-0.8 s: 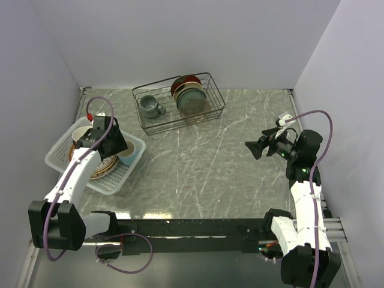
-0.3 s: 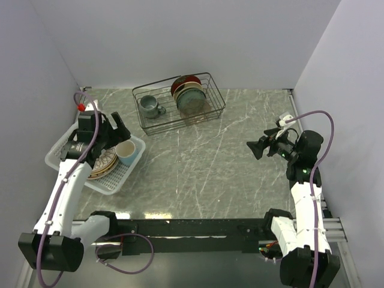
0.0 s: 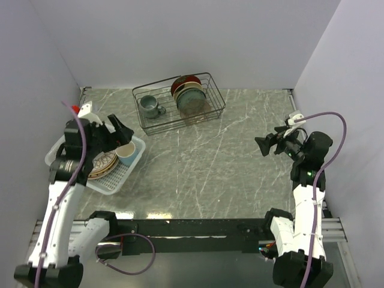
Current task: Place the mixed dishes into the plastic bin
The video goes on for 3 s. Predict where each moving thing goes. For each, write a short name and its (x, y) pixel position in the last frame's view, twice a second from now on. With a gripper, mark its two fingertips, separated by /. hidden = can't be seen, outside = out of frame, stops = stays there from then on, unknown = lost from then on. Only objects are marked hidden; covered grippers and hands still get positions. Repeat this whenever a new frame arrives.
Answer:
robot's left gripper: (113, 138)/(132, 131) (109, 135)/(129, 130) (109, 133)/(128, 130) (105, 132)/(125, 129) (101, 138)/(123, 136) stops
robot's right gripper: (256, 137)/(274, 128) (269, 127)/(292, 123) (284, 124)/(310, 126) (289, 128)/(316, 133) (290, 135)/(318, 139) (290, 136)/(319, 140) (288, 138)/(316, 142)

